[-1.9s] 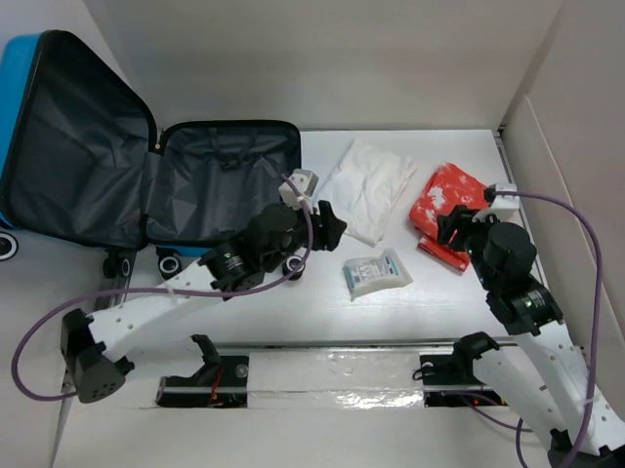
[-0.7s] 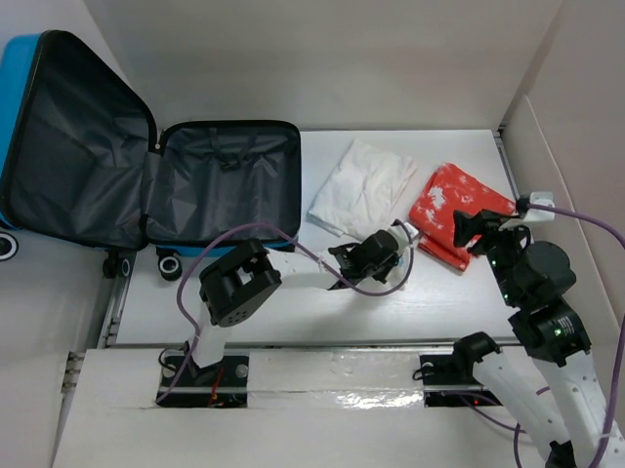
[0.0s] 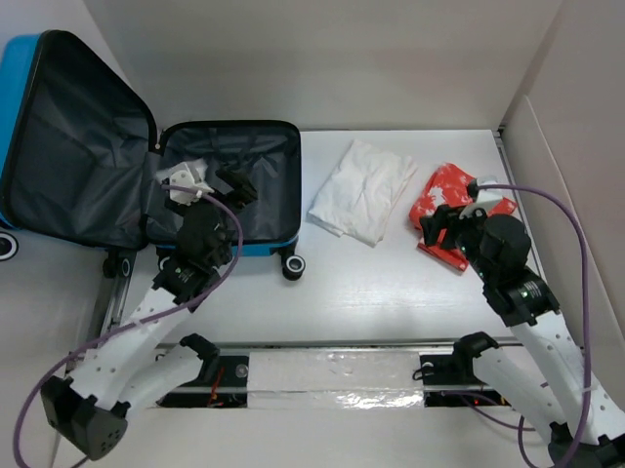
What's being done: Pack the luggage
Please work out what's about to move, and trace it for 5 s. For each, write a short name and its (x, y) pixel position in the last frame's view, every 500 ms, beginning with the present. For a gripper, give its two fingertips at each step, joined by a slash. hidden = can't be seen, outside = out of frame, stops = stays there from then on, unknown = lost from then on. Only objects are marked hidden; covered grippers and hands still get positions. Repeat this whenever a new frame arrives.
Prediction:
clear plastic packet with teal print: (183, 182) (180, 218) stops
folded white garment: (362, 191) (362, 191) (362, 191) (362, 191) (368, 203) (378, 204) (357, 186) (317, 188) (274, 195) (242, 200) (242, 200)
robot's left gripper: (210, 188)/(243, 171) (304, 191)/(306, 191) (343, 168)/(369, 170) (323, 184)/(342, 186) (340, 206)/(349, 204) (356, 206)/(356, 206) (361, 160)/(361, 160) (262, 146)/(262, 146) (199, 205)/(213, 194) (339, 156)/(339, 156) (406, 217)/(430, 223)
robot's right gripper: (420, 216)/(445, 212) (417, 220)/(417, 220) (419, 226)/(431, 223) (413, 236)/(425, 234) (411, 238)/(423, 235) (413, 236)/(425, 233) (420, 229)/(432, 225) (425, 226)/(438, 222) (423, 227)/(435, 223) (446, 209)/(446, 209) (462, 201)/(478, 200)

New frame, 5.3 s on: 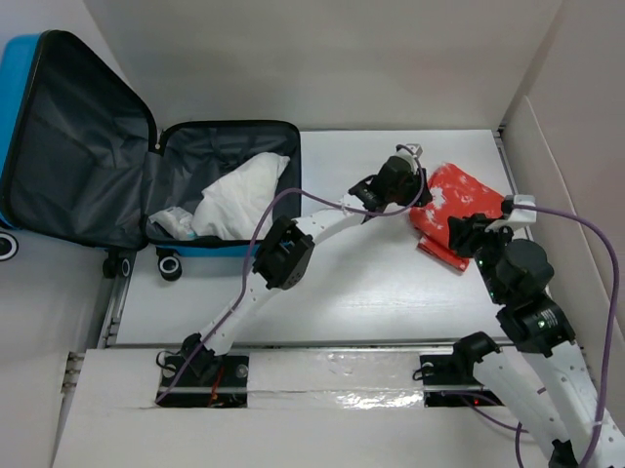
folded red and white garment: (457, 214) (457, 214) (442, 224) (417, 247) (416, 244) (403, 221) (404, 222) (411, 224) (365, 197) (253, 177) (244, 186)
robot's left gripper: (420, 198)/(429, 199) (416, 216)/(433, 218) (397, 232)/(397, 232) (393, 273)/(393, 273) (402, 290)/(410, 292) (384, 252)/(403, 258) (350, 215)/(372, 217) (386, 225)/(387, 225) (366, 184)/(367, 184) (218, 187)/(219, 186) (189, 199)/(200, 190)
robot's right gripper: (451, 215)/(465, 216) (453, 216)/(472, 219) (464, 220)/(464, 220) (436, 238)/(457, 246) (418, 222)/(433, 229) (402, 177)/(420, 180) (432, 197)/(442, 196) (428, 204)/(439, 202) (433, 212)/(444, 209) (419, 228)/(429, 225) (413, 231)/(422, 228)

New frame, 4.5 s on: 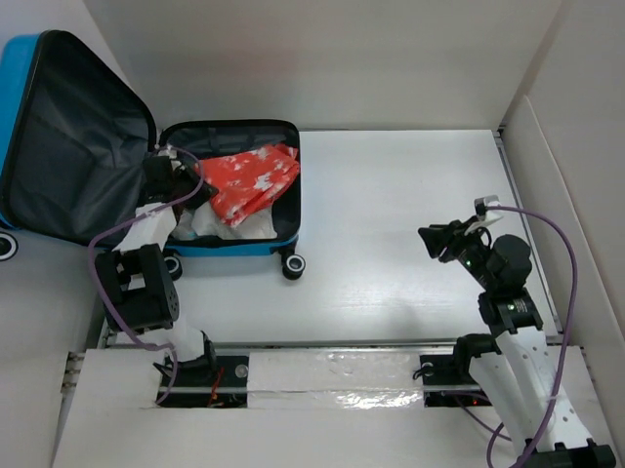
folded white garment: (242, 200) (242, 200) (242, 200) (242, 200) (242, 200) (242, 200) (242, 200) (242, 200) (242, 200) (252, 199) (299, 192)
folded red and white garment: (247, 181) (244, 186) (242, 188) (242, 188) (242, 188) (242, 188) (242, 188) (242, 188) (242, 188) (252, 187) (295, 182)
blue suitcase with fish print: (140, 161) (140, 161) (140, 161) (140, 161) (141, 159) (176, 164) (230, 175) (230, 175) (231, 175) (243, 174) (286, 172)
robot's left gripper: (215, 191)/(216, 190) (186, 197)/(198, 188) (77, 195)/(77, 195) (70, 275)/(81, 247) (66, 235)/(70, 227) (145, 190)/(146, 190) (296, 222)/(322, 224) (211, 166)/(214, 165) (112, 178)/(120, 168) (133, 204)/(140, 196) (217, 221)/(223, 213)
robot's right gripper: (419, 228)/(429, 225) (413, 231)/(420, 229) (400, 240)/(402, 239) (392, 246)/(397, 242) (382, 251)/(387, 248) (380, 251)/(385, 248) (370, 244)/(376, 240) (375, 237)/(375, 237) (352, 211)/(377, 202) (353, 199)/(377, 190) (383, 184)/(406, 178)

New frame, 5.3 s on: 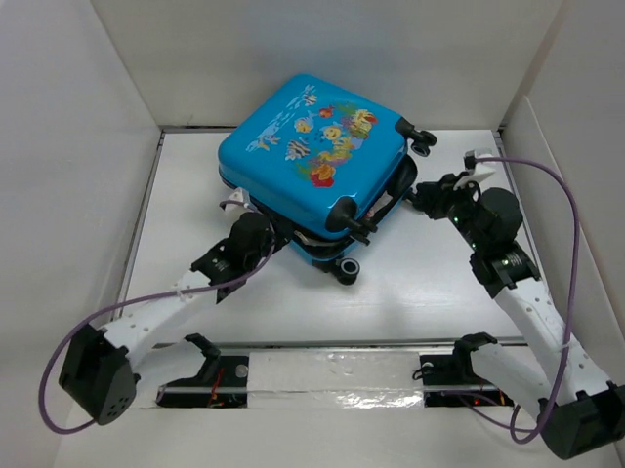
blue suitcase with fish print: (320, 171) (321, 171) (322, 173) (326, 184) (333, 194) (341, 193) (350, 190) (359, 187) stops
robot's left gripper: (276, 232)/(284, 226) (203, 105)/(217, 89) (225, 154)/(238, 142) (232, 188)/(242, 176) (254, 247)/(265, 239) (282, 263)/(294, 257) (290, 259)/(308, 252) (295, 251)/(310, 247) (305, 248)/(306, 248) (305, 231)/(307, 231) (275, 234)/(290, 230)
robot's right gripper: (419, 184)/(423, 183) (415, 204)/(432, 204) (405, 218)/(420, 219) (395, 196)/(410, 197) (383, 141)/(410, 139) (435, 152)/(437, 152) (428, 224)/(429, 224) (427, 212)/(432, 212) (412, 256)/(412, 256) (389, 270)/(398, 265) (388, 262)/(397, 258)

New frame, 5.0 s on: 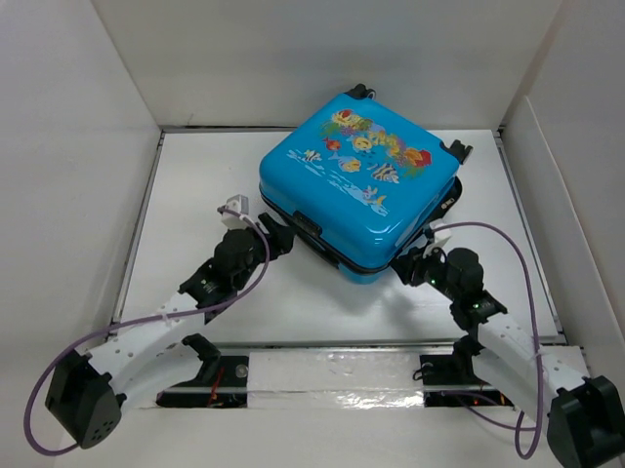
blue suitcase with fish print: (361, 184) (361, 184) (361, 184) (366, 184) (369, 182) (370, 180) (370, 180) (358, 180) (352, 183) (357, 188) (381, 175)
robot's left gripper: (275, 235)/(290, 230) (298, 262)/(311, 259) (320, 256)/(332, 253) (332, 256)/(342, 254) (320, 248)/(335, 245) (253, 164)/(267, 151) (269, 146)/(285, 135) (259, 187)/(273, 175) (251, 224)/(267, 213) (264, 238)/(285, 231) (292, 190)/(312, 182)
robot's right gripper: (388, 262)/(397, 258) (389, 261)/(391, 259) (384, 270)/(384, 270) (365, 283)/(365, 283) (344, 264)/(348, 263) (351, 245)/(351, 245) (459, 222)/(461, 223) (434, 206)/(437, 206) (423, 179)/(426, 179) (425, 168)/(440, 166) (436, 160)/(441, 158)

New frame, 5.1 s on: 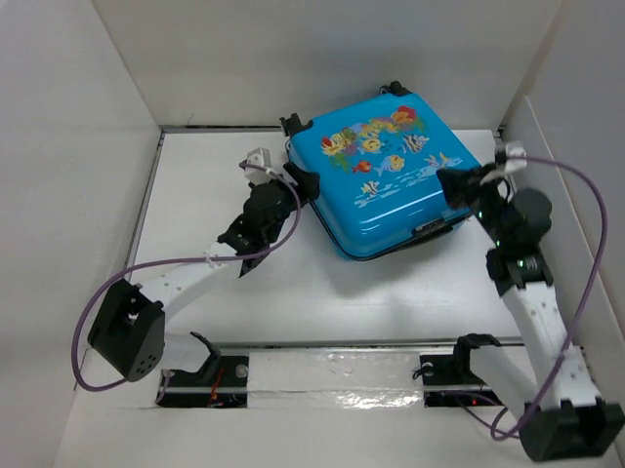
blue suitcase with fish print: (386, 173) (386, 173) (386, 173) (385, 172) (384, 172) (383, 171) (383, 169) (381, 169) (380, 173) (380, 187) (379, 189)
robot's left gripper: (294, 184)/(314, 175) (294, 200)/(302, 197) (300, 222)/(309, 220) (303, 221)/(311, 219) (300, 221)/(308, 219) (296, 219)/(306, 216) (274, 183)/(290, 166) (287, 136)/(298, 116) (283, 118)/(286, 108) (272, 137)/(275, 128) (272, 157)/(280, 141)
robot's right gripper: (437, 169)/(439, 169) (456, 233)/(458, 233) (467, 229)/(479, 234) (458, 218)/(465, 219) (458, 218)/(467, 218) (453, 218)/(459, 218) (454, 215)/(454, 215) (450, 215)/(450, 215) (446, 220)/(446, 220) (451, 229)/(451, 229) (449, 234)/(449, 234)

